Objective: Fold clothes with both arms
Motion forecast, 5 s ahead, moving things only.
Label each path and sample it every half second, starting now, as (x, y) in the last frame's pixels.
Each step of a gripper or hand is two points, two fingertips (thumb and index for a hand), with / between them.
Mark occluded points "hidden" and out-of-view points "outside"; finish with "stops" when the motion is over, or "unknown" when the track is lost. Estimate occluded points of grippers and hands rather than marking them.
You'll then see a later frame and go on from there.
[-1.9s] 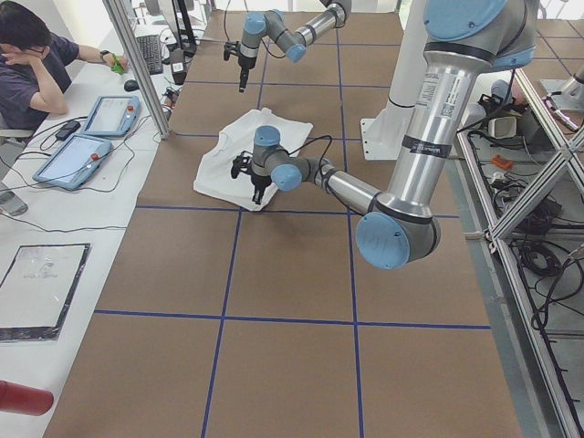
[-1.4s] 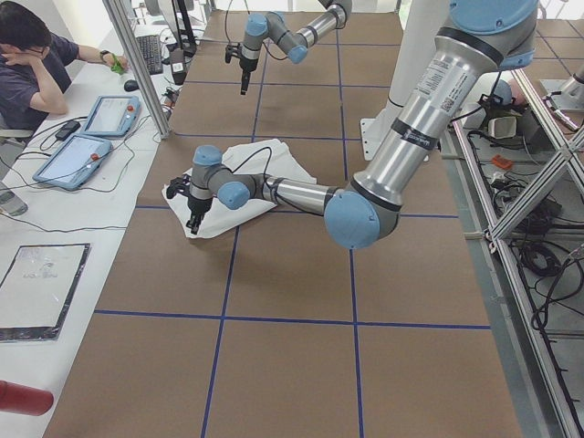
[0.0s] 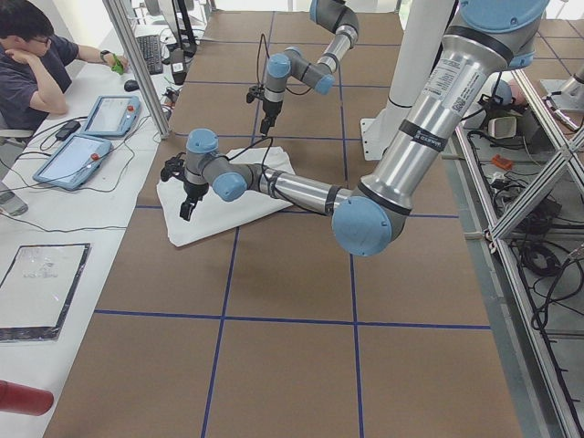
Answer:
white shirt: (224, 194) (224, 194) (224, 194) (224, 194) (224, 193) (224, 191) (236, 181) (256, 165) (276, 148) (279, 146) (280, 146)
robot's right gripper: (264, 138)/(271, 126) (269, 149)/(276, 139) (272, 151)/(278, 143) (273, 153)/(278, 146) (275, 153)/(278, 149) (271, 148)/(271, 147) (268, 131)/(268, 130) (289, 111)/(290, 111) (318, 110)/(318, 109) (329, 114)/(329, 114) (321, 115)/(323, 108)

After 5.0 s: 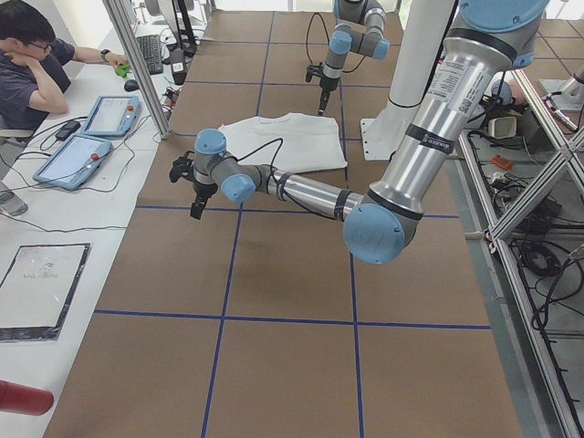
robot's right gripper: (320, 115)/(322, 107) (294, 120)/(297, 107) (279, 133)/(282, 117) (266, 132)/(269, 115) (265, 132)/(266, 115) (266, 129)/(266, 111) (269, 118)/(266, 100) (270, 114)/(267, 96) (287, 129)/(288, 112) (300, 135)/(301, 118) (306, 130)/(307, 112)

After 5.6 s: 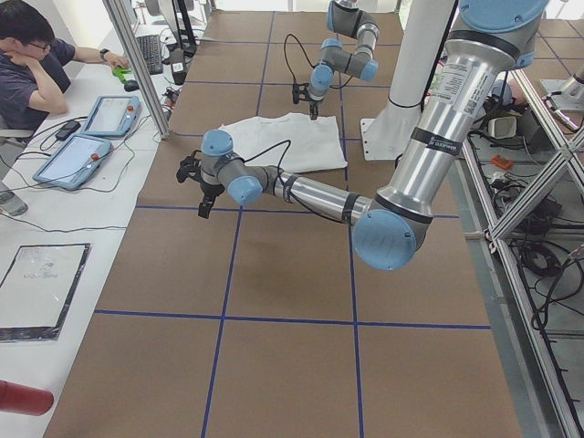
robot's left gripper: (206, 216)/(216, 196) (206, 214)/(217, 194) (234, 209)/(243, 188) (290, 184)/(293, 161) (323, 168)/(318, 147) (335, 166)/(329, 147) (340, 169)/(335, 153) (340, 168)/(337, 157) (339, 163)/(338, 161) stops
robot's right gripper: (312, 116)/(311, 98) (312, 108)/(310, 91) (313, 106)/(311, 93) (313, 105)/(312, 95) (313, 106)/(312, 96) (313, 106)/(312, 97) (313, 107)/(312, 97) (313, 106)/(312, 97) (314, 108)/(314, 98) (319, 113)/(324, 105) (326, 118)/(334, 111)

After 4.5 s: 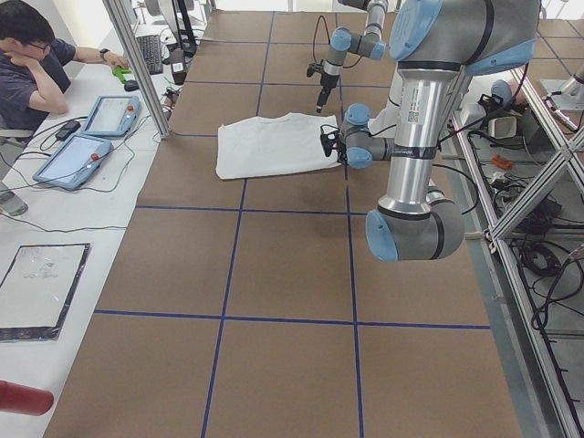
white shirt: (280, 146) (280, 146) (280, 146) (280, 146) (281, 145) (287, 143) (294, 141) (298, 139) (296, 141) (294, 142) (290, 144)
green-handled tool: (120, 74) (120, 74) (120, 74) (120, 74) (120, 74) (120, 74) (120, 74) (119, 74) (114, 74) (109, 75) (106, 74)
human hand on the left: (14, 55)/(5, 55) (14, 55)/(5, 55) (16, 54)/(7, 54) (18, 53)/(9, 53) (26, 54)/(18, 54) (58, 59)/(55, 61) (90, 64)/(92, 68) (114, 68)/(119, 73) (107, 69)/(112, 74) (101, 69)/(106, 74) (95, 70)/(99, 75)
robot's left gripper: (339, 161)/(339, 161) (339, 161)/(339, 160) (339, 160)/(339, 160) (339, 160)/(339, 159) (339, 159)/(339, 159) (339, 158)/(339, 158) (344, 145)/(344, 145) (360, 119)/(360, 119) (337, 119)/(337, 119) (305, 129)/(305, 129) (283, 148)/(283, 148)
robot's right gripper: (319, 113)/(324, 104) (326, 118)/(334, 111) (325, 122)/(333, 116) (324, 124)/(332, 117) (325, 123)/(330, 119) (327, 121)/(327, 121) (328, 112)/(328, 111) (345, 85)/(345, 85) (332, 87)/(332, 87) (298, 95)/(299, 94) (275, 108)/(275, 108)

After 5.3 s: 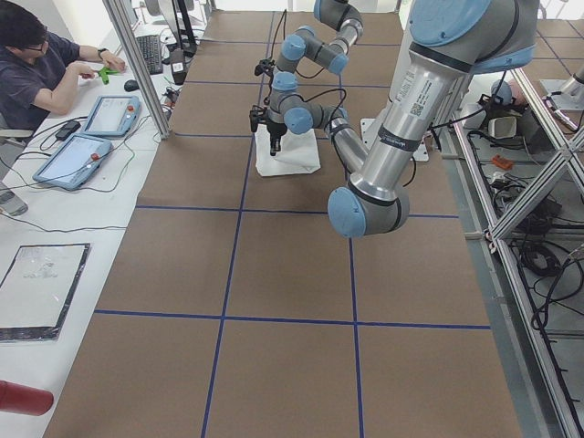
robot's left gripper: (273, 155)/(273, 154) (268, 160)/(267, 160) (262, 162)/(262, 150) (256, 165)/(259, 148) (256, 165)/(259, 148) (256, 164)/(259, 147) (258, 163)/(261, 146) (271, 165)/(271, 148) (271, 162)/(271, 149) (270, 163)/(269, 153) (274, 162)/(274, 152)
robot's right gripper: (269, 110)/(269, 110) (263, 119)/(263, 118) (258, 122)/(265, 115) (270, 131)/(277, 120) (275, 139)/(279, 125) (260, 134)/(264, 119) (241, 122)/(244, 107) (237, 114)/(240, 100) stops

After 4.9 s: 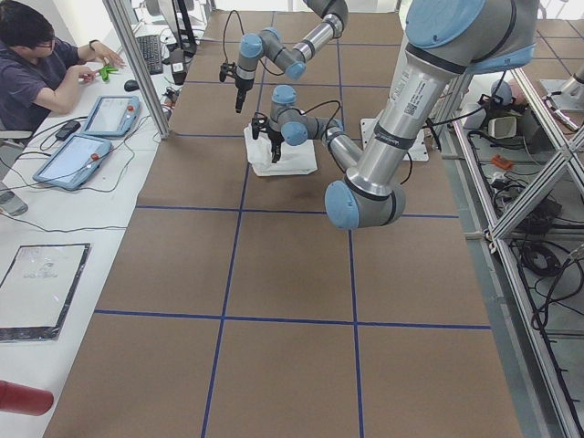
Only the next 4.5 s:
green-handled tool: (107, 72) (107, 72) (107, 71) (107, 71) (106, 71) (105, 67) stops
human hand on the left: (93, 71)/(97, 76) (93, 71)/(97, 75) (94, 71)/(97, 75) (94, 71)/(98, 75) (95, 70)/(100, 73) (98, 65)/(103, 68) (101, 61)/(106, 64) (102, 58)/(108, 61) stops
human hand on the right: (107, 63)/(119, 68) (106, 63)/(118, 68) (106, 62)/(117, 68) (106, 62)/(117, 68) (106, 62)/(116, 68) (105, 58)/(114, 63) (104, 55)/(112, 59) stops
robot's left gripper: (274, 162)/(273, 152) (271, 164)/(271, 155) (253, 174)/(253, 164) (240, 175)/(240, 166) (234, 173)/(236, 163) stops
robot's right gripper: (239, 112)/(242, 99) (239, 112)/(243, 99) (239, 112)/(243, 99) (242, 116)/(246, 103) (250, 129)/(256, 117) (251, 134)/(257, 126) (253, 135)/(257, 130) (255, 133)/(255, 132) (252, 127)/(252, 127) (251, 125)/(251, 125)

